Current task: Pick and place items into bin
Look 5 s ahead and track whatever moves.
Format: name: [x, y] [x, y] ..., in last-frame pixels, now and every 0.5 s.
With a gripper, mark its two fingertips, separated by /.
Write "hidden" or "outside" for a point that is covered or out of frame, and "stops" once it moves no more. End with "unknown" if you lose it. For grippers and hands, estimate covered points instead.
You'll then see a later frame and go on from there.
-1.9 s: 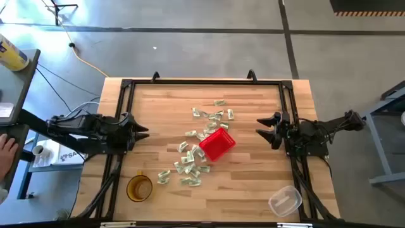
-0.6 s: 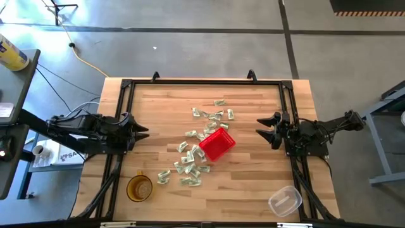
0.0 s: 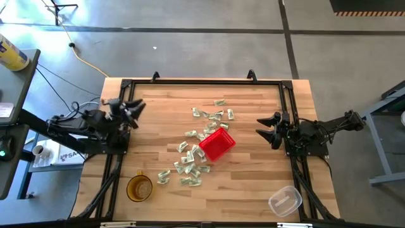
miniature dollar bill: [230, 114] [230, 114] [230, 114] [230, 114] [230, 114] [230, 114] [230, 114] [230, 117] [228, 127] hidden [217, 149]
robot's left gripper: [142, 99]/[145, 102] [159, 120]/[159, 120] [168, 123]/[168, 123] [167, 124]/[168, 124] [165, 120]/[167, 120] [162, 121]/[164, 121] [163, 128]/[165, 128] [164, 137]/[166, 137] [163, 141]/[165, 142] [161, 152]/[163, 153] [161, 163]/[164, 169]
robot's right gripper: [256, 130]/[257, 121] [261, 117]/[259, 115] [282, 97]/[274, 97] [251, 116]/[258, 115] [240, 105]/[251, 104] [237, 115]/[249, 112] [227, 114]/[238, 110] [229, 116]/[231, 115] [224, 126]/[225, 126] [216, 144]/[219, 140] [226, 137]/[231, 124]

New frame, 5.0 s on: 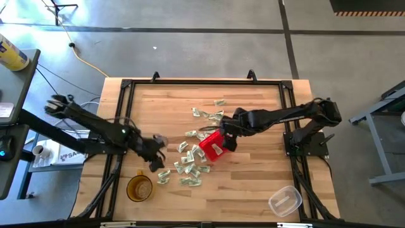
miniature dollar bill: [164, 174] hidden hidden hidden hidden [213, 149] stops
robot's left gripper: [161, 163]/[164, 169] [164, 171]/[169, 178] [165, 169]/[165, 169] [209, 143]/[209, 144] [209, 145]/[212, 150] [186, 147]/[190, 157] [172, 161]/[179, 167] [169, 165]/[176, 171] [169, 166]/[175, 172] [167, 169]/[172, 176] [164, 176]/[168, 184]
robot's right gripper: [226, 137]/[231, 124] [234, 135]/[240, 122] [237, 133]/[244, 120] [254, 127]/[265, 116] [254, 123]/[265, 113] [230, 110]/[234, 98] [219, 104]/[218, 93] [224, 106]/[224, 97] [223, 105]/[223, 105] [219, 137]/[219, 136] [227, 141]/[230, 130]

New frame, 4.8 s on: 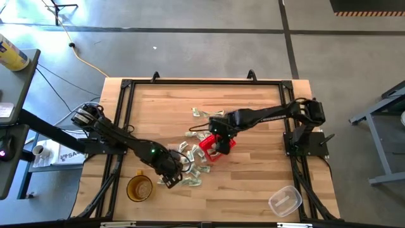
miniature dollar bill: [163, 181] hidden hidden hidden hidden [220, 146] stops
robot's left gripper: [166, 172]/[170, 179] [162, 180]/[166, 189] [166, 175]/[166, 176] [195, 155]/[195, 156] [210, 144]/[212, 151] [178, 146]/[183, 155] [181, 139]/[187, 147] [180, 142]/[185, 148] [195, 142]/[196, 142] [217, 142]/[218, 146] [194, 137]/[201, 150]
robot's right gripper: [220, 141]/[222, 136] [233, 142]/[237, 127] [238, 142]/[242, 127] [242, 142]/[247, 127] [246, 144]/[252, 129] [241, 131]/[247, 117] [241, 126]/[248, 112] [241, 127]/[247, 113] [247, 128]/[253, 114] [249, 128]/[255, 114] [235, 121]/[239, 107]

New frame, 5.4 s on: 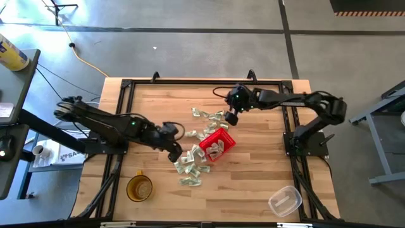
miniature dollar bill: [219, 113] [219, 113] hidden hidden hidden hidden [215, 149] stops
miniature dollar bill: [215, 117] [215, 117] [215, 117] [215, 117] hidden hidden hidden hidden hidden hidden [217, 142]
robot's left gripper: [174, 142]/[183, 151] [171, 143]/[180, 151] [171, 143]/[179, 151] [171, 142]/[180, 151] [172, 141]/[180, 150] [172, 143]/[180, 151] [172, 142]/[180, 151] [172, 141]/[180, 150] [173, 146]/[181, 155] [181, 159]/[191, 166] [185, 151]/[193, 155]
robot's right gripper: [223, 115]/[227, 104] [218, 114]/[223, 104] [219, 112]/[223, 106] [221, 110]/[222, 110] [213, 141]/[214, 138] [214, 115]/[217, 109] [215, 119]/[217, 113] [219, 117]/[219, 116] [216, 131]/[216, 131] [223, 132]/[228, 124] [232, 135]/[239, 125]

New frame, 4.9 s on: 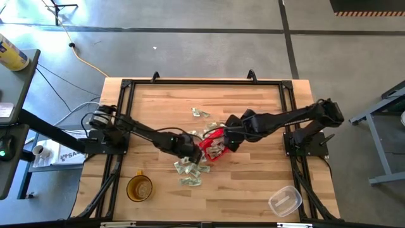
miniature dollar bill: [224, 127] [224, 127] [224, 127] hidden hidden hidden hidden hidden hidden hidden [219, 139]
robot's left gripper: [185, 151]/[195, 156] [183, 154]/[183, 154] [214, 139]/[215, 139] [194, 147]/[200, 157] [176, 165]/[185, 173] [169, 167]/[179, 175] [167, 165]/[177, 172] [171, 160]/[181, 167] [180, 132]/[188, 140] [186, 111]/[196, 113] [188, 111]/[195, 115]
robot's right gripper: [231, 134]/[238, 124] [235, 132]/[242, 122] [249, 123]/[257, 114] [248, 127]/[255, 117] [223, 113]/[229, 105] [226, 127]/[228, 117] [226, 124]/[227, 121] [226, 117]/[227, 117] [224, 133]/[226, 126] [248, 117]/[259, 107] [249, 113]/[261, 105]

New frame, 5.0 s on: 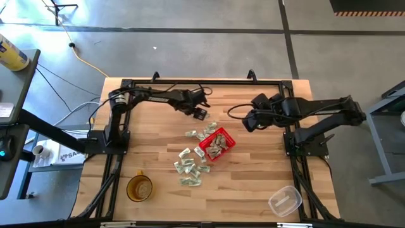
red plastic basket: [217, 144] [217, 144] [217, 144] [217, 144] [217, 144] [217, 144] [217, 144] [217, 144] [217, 145] [220, 146] [226, 146]
miniature dollar bill: [217, 149] [217, 149] [217, 149] [217, 149] [217, 149] [217, 149] [217, 149] [217, 149] [217, 149] [220, 150] [225, 151]
miniature dollar bill: [212, 149] [212, 149] [212, 149] [212, 149] [212, 149] [212, 149] [212, 149] [212, 149] [211, 150] [215, 150] [220, 151]
miniature dollar bill: [215, 154] [215, 154] [215, 154] [215, 154] [215, 154] [215, 154] [215, 154] [215, 154] [215, 154] [218, 155] [224, 155]
miniature dollar bill: [215, 147] [215, 147] [215, 147] [215, 147] [215, 147] [215, 147] [215, 147] [215, 147] [215, 147] [218, 148] [224, 149]
miniature dollar bill: [215, 149] [215, 149] [215, 149] [215, 149] [215, 149] [215, 149] [215, 149] [215, 149] [215, 149] [218, 150] [224, 151]
miniature dollar bill: [217, 141] [217, 141] [217, 141] [217, 141] [217, 141] [217, 141] [217, 141] [217, 141] [217, 141] [220, 142] [226, 143]
miniature dollar bill: [215, 151] [215, 151] [215, 151] [215, 151] [215, 151] [215, 151] [215, 151] [215, 151] [214, 151] [218, 152] [223, 153]
miniature dollar bill: [219, 139] [219, 139] [219, 139] [219, 139] [219, 139] [219, 139] [219, 139] [219, 139] [219, 140] [222, 141] [227, 142]
miniature dollar bill: hidden hidden hidden [214, 148] [214, 148] [214, 148] [214, 148] [214, 148] [214, 148] [217, 149] [223, 149]
miniature dollar bill: [204, 114] [204, 114] [204, 114] [204, 114] [204, 114] hidden hidden hidden hidden hidden [225, 143]
robot's left gripper: [188, 111]/[195, 115] [197, 121]/[197, 121] [215, 150]/[218, 154] [173, 129]/[180, 138] [166, 136]/[171, 141] [165, 135]/[171, 140] [166, 134]/[171, 138] [168, 133]/[174, 138] [187, 139]/[192, 144] [192, 141]/[197, 145] [194, 140]/[199, 145]
robot's right gripper: [249, 113]/[261, 105] [251, 115]/[263, 106] [252, 120]/[262, 109] [225, 118]/[233, 107] [206, 118]/[212, 108] [206, 114]/[210, 108] [207, 116]/[209, 113] [214, 117]/[214, 117] [223, 139]/[224, 135] [228, 143]/[230, 140] [244, 139]/[245, 137]

